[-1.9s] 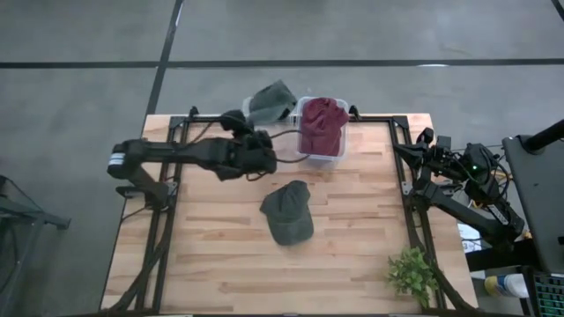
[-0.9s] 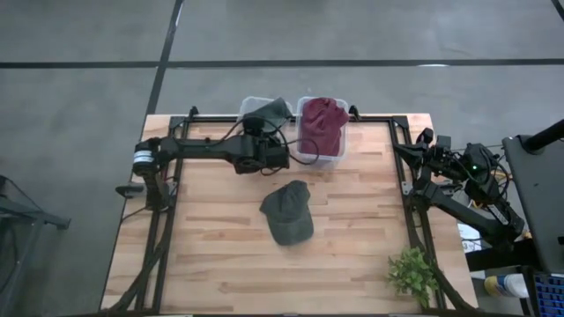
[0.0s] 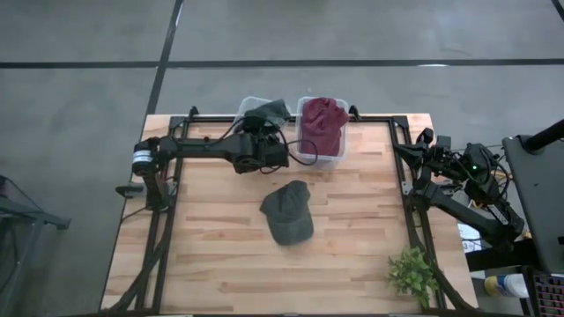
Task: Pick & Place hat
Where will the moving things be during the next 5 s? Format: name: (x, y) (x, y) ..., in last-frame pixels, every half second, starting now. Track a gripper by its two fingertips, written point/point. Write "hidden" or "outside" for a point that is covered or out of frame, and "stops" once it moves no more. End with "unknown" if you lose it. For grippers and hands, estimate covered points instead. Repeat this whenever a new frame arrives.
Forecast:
dark green baseball cap: (266, 120) (265, 123) (262, 133) stops
robot's left gripper: (252, 119)/(251, 122) (250, 115)/(250, 119) (243, 102)/(244, 110) (275, 168)/(277, 179) (280, 218)/(281, 230) (284, 242)/(284, 253) (298, 251)/(297, 262) (305, 248)/(306, 258) (303, 247)/(305, 257) (301, 235)/(303, 244) (298, 236)/(300, 245)

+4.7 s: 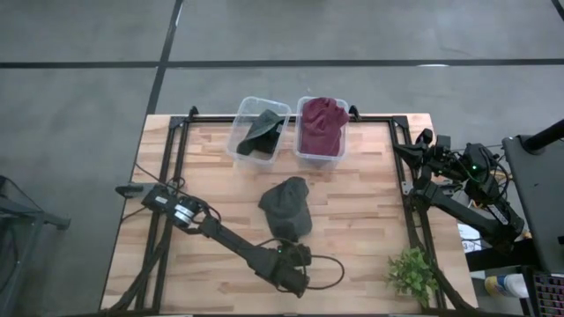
dark green baseball cap: (286, 209) (286, 205) (285, 202) (285, 202) (284, 199) (282, 191) (280, 177) (278, 163) (277, 150) (266, 136) (255, 122)
robot's left gripper: (300, 235)/(302, 244) (295, 232)/(297, 240) (296, 228)/(298, 237) (295, 222)/(296, 230) (296, 218)/(297, 226) (294, 209)/(295, 216) (296, 211)/(296, 211) (304, 220)/(304, 221) (276, 182)/(277, 182) (257, 149)/(257, 149) (258, 139)/(258, 140)

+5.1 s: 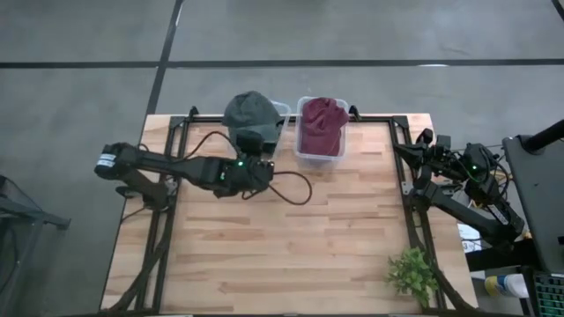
dark green baseball cap: (253, 119) (258, 121) (264, 125) (265, 129) stops
robot's left gripper: (261, 138)/(261, 138) (268, 135)/(268, 135) (267, 145)/(267, 145) (266, 142)/(266, 143) (261, 134)/(261, 136) (260, 133)/(261, 134) (251, 121)/(253, 128) (254, 121)/(257, 128) (273, 123)/(276, 132) (258, 134)/(261, 141) (253, 113)/(258, 120)

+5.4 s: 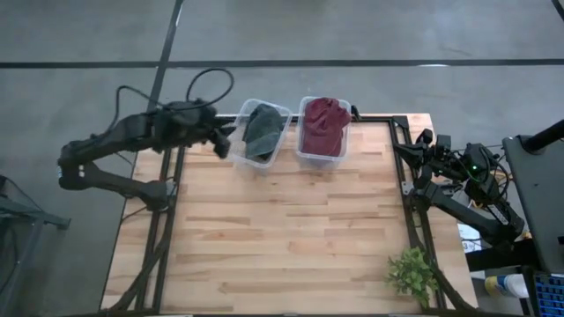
robot's left gripper: (230, 118)/(236, 124) (228, 147)/(231, 155) (237, 184)/(236, 192) (210, 172)/(209, 180) (220, 185)/(220, 192) (215, 166)/(218, 172) (220, 177)/(222, 184) (222, 184)/(223, 192) stops
robot's right gripper: (393, 146)/(393, 146) (393, 146)/(393, 146) (393, 147)/(393, 147) (393, 147)/(393, 147) (391, 150)/(391, 150) (383, 153)/(383, 153) (372, 150)/(372, 150) (361, 156)/(361, 156) stops

